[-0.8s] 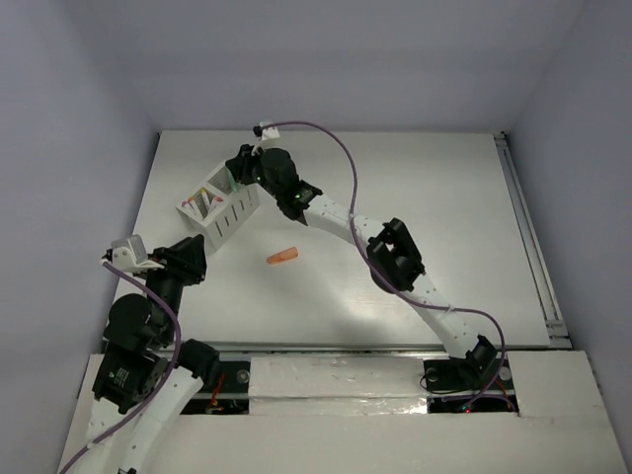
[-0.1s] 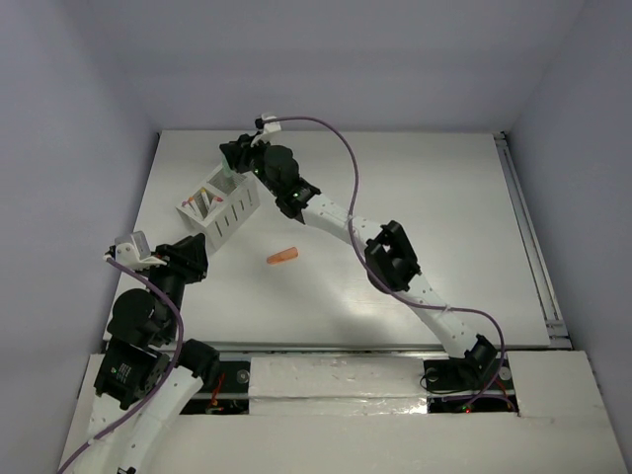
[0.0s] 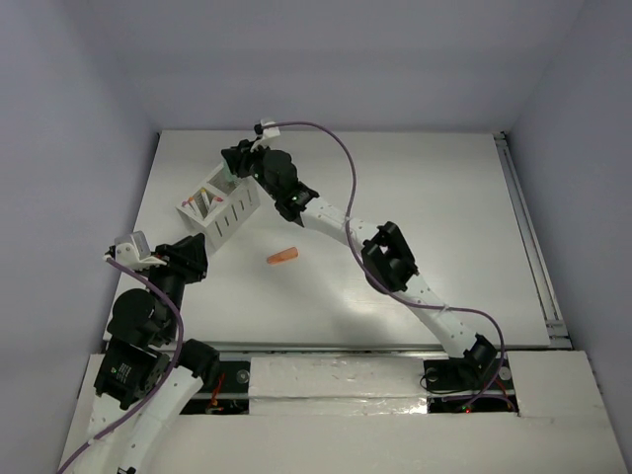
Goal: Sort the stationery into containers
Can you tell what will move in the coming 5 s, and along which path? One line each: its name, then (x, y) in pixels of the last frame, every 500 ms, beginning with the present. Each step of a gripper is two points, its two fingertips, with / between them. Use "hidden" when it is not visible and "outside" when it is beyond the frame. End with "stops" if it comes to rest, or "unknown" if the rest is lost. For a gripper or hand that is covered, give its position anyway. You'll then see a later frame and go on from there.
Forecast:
green translucent highlighter: (228, 171) (227, 190) hidden hidden hidden hidden hidden hidden hidden hidden hidden
orange translucent highlighter: (282, 256) (282, 256) (282, 256) (282, 256) (282, 256) (279, 252) (275, 250) (272, 251) (273, 254) (270, 247) (248, 183)
robot's right gripper: (222, 150)/(229, 148) (217, 160)/(236, 153) (256, 170)/(256, 170) (290, 251)/(297, 249) (280, 263)/(295, 259) (271, 246)/(289, 243) (269, 244)/(287, 237) (262, 247)/(279, 238) (266, 242)/(273, 238) (262, 234)/(270, 230) (237, 156)/(245, 154)

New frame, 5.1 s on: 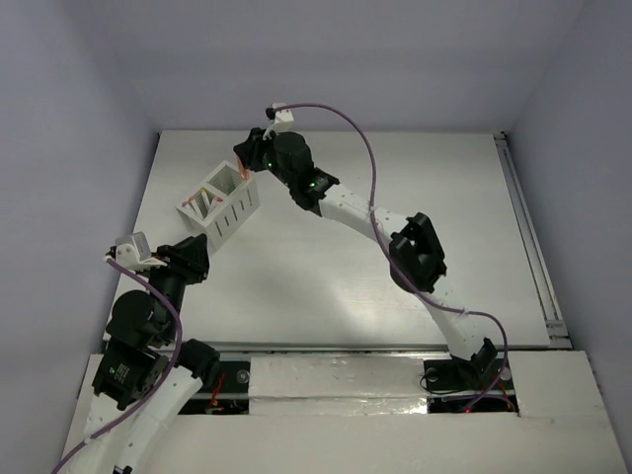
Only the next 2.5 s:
orange translucent highlighter: (242, 166) (231, 168) (228, 177) (230, 187) stops
robot's right gripper: (234, 147)/(243, 145) (225, 154)/(232, 152) (222, 155)/(230, 154) (217, 161)/(233, 157) (289, 156)/(289, 156) (413, 195)/(414, 195)

